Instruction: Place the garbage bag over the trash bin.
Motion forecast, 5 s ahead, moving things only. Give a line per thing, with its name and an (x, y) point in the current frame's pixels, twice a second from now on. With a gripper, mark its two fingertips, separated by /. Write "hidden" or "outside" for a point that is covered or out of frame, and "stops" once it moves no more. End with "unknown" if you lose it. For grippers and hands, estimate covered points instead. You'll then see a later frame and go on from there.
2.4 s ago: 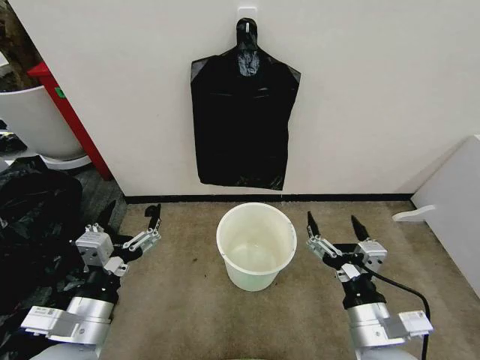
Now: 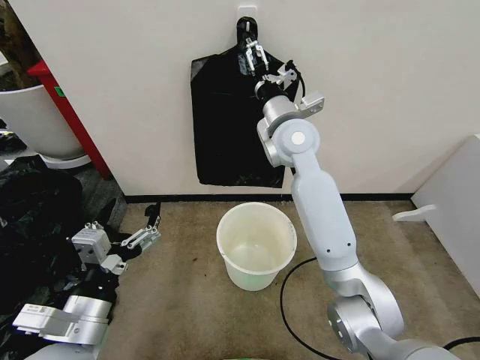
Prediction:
robot's right gripper: (254, 68)/(247, 35) (245, 65)/(237, 32) (245, 60)/(238, 33) (243, 50)/(241, 41) (244, 51)/(244, 51) (242, 75)/(242, 74) (243, 91)/(242, 91) (244, 107)/(244, 107) (245, 127)/(245, 127) (244, 147)/(244, 147) (247, 160)/(247, 160)

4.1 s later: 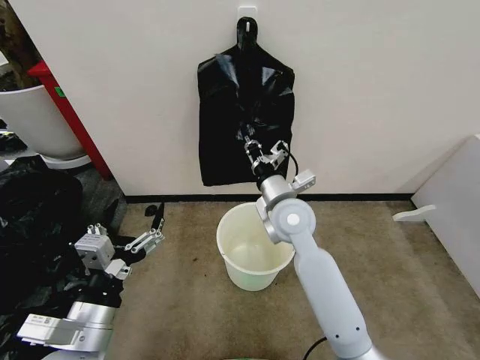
black garbage bag: (245, 119) (246, 121) (248, 123) (250, 126) (250, 130) (249, 135) (249, 134) (247, 128) stops
robot's left gripper: (117, 202)/(160, 205) (118, 202)/(160, 205) (117, 202)/(160, 205) (117, 203)/(160, 207) (117, 203)/(161, 207) (117, 202)/(161, 206) (117, 201)/(161, 206) (119, 199)/(163, 204) (134, 175)/(175, 187) (152, 139)/(190, 163) (158, 110)/(191, 135)
robot's right gripper: (244, 131)/(244, 131) (245, 150)/(245, 150) (247, 163)/(247, 163) (249, 178)/(249, 178) (245, 196)/(245, 196) (242, 209)/(242, 209) (245, 207)/(245, 207) (249, 187)/(249, 187) (243, 181)/(243, 181) (224, 186)/(223, 186) (222, 183)/(222, 183)

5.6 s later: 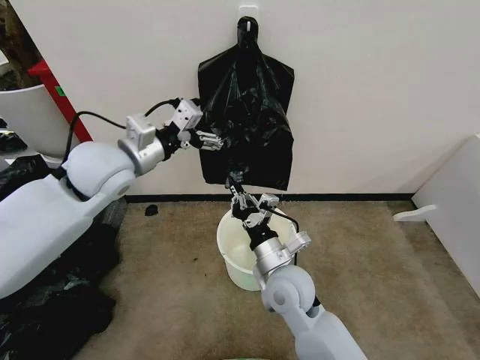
black garbage bag: (246, 124) (246, 122) (247, 124) (250, 124) (233, 126) (229, 126) stops
robot's left gripper: (207, 101)/(232, 128) (227, 118)/(247, 145) (231, 125)/(246, 145) (243, 130)/(247, 135) (220, 108)/(220, 108) (197, 104)/(197, 104) (195, 110)/(195, 110) stops
robot's right gripper: (231, 178)/(231, 178) (239, 177)/(239, 177) (240, 179)/(240, 179) (246, 179)/(246, 179) (251, 180)/(251, 180) (249, 188)/(244, 188) (291, 166)/(266, 171) (283, 124)/(250, 136) (262, 125)/(230, 136) (266, 117)/(243, 126) (263, 121)/(257, 123)

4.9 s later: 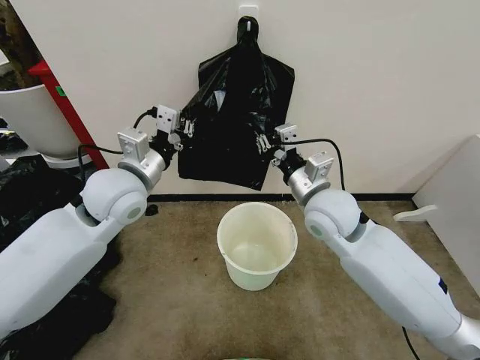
black garbage bag: (229, 123) (229, 125) (234, 128) (237, 161) (252, 155) (254, 153) (248, 178) (249, 173) (251, 181) (252, 190) (253, 200)
small black plastic scrap: hidden hidden hidden hidden hidden hidden hidden (320, 227) (313, 238) (305, 249) hidden
robot's left gripper: (197, 110)/(197, 110) (182, 111)/(182, 111) (184, 129)/(184, 129) (178, 144)/(178, 144) (191, 122)/(191, 122) (205, 86)/(205, 86) (218, 118)/(218, 118) (217, 83)/(217, 83) (237, 102)/(237, 102) (224, 124)/(224, 124) (219, 146)/(219, 146)
robot's right gripper: (262, 120)/(253, 123) (268, 123)/(267, 123) (281, 137)/(281, 137) (291, 134)/(291, 134) (324, 107)/(324, 107) (324, 94)/(324, 94) (311, 124)/(311, 124) (315, 118)/(315, 118) (304, 133)/(304, 133) (286, 151)/(286, 151) (276, 157)/(276, 157)

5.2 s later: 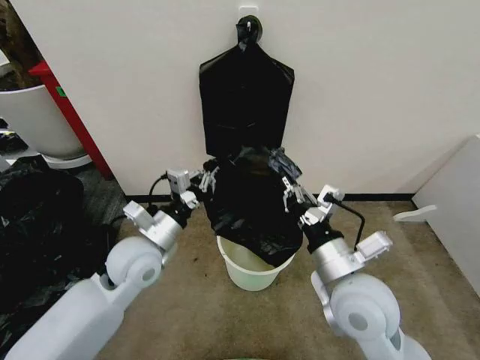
black garbage bag: (253, 204) (256, 214) (253, 220) (253, 225) (253, 230) (251, 237) (247, 244) (243, 251) (243, 255) (246, 256) (250, 251)
robot's left gripper: (220, 156)/(220, 156) (226, 193)/(227, 193) (222, 185)/(222, 185) (213, 175)/(213, 175) (211, 208)/(211, 208) (200, 228)/(200, 228) (182, 242)/(182, 242) (198, 266)/(199, 266) (200, 269)/(200, 269) (198, 267)/(198, 267) (199, 258)/(199, 258)
robot's right gripper: (280, 167)/(280, 167) (283, 189)/(283, 188) (274, 197)/(274, 197) (285, 185)/(285, 185) (289, 221)/(288, 221) (299, 240)/(299, 240) (296, 254)/(296, 254) (284, 268)/(284, 268) (285, 269)/(285, 269) (291, 267)/(291, 267) (296, 263)/(296, 263)

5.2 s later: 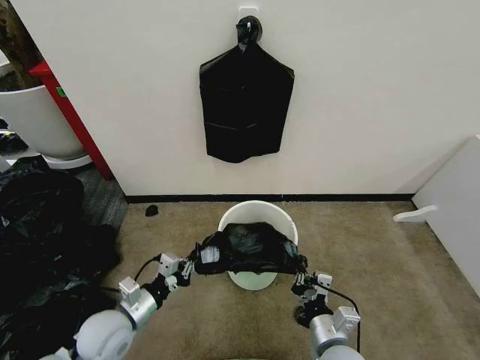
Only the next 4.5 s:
black garbage bag: (251, 250) (253, 255) (253, 254) (253, 257) (253, 260) (252, 263) (250, 263) stops
robot's left gripper: (200, 249)/(200, 249) (204, 256)/(204, 256) (202, 256)/(202, 256) (202, 253)/(202, 253) (200, 254)/(207, 258) (203, 267)/(220, 284) (193, 250)/(214, 269) (187, 244)/(208, 261) (196, 248)/(214, 271) (179, 231)/(199, 247)
robot's right gripper: (298, 260)/(298, 260) (301, 264)/(301, 264) (303, 261)/(303, 261) (307, 257)/(307, 257) (310, 265)/(301, 263) (318, 274)/(293, 268) (324, 274)/(296, 265) (331, 270)/(304, 261) (328, 271)/(302, 262) (332, 273)/(305, 263)

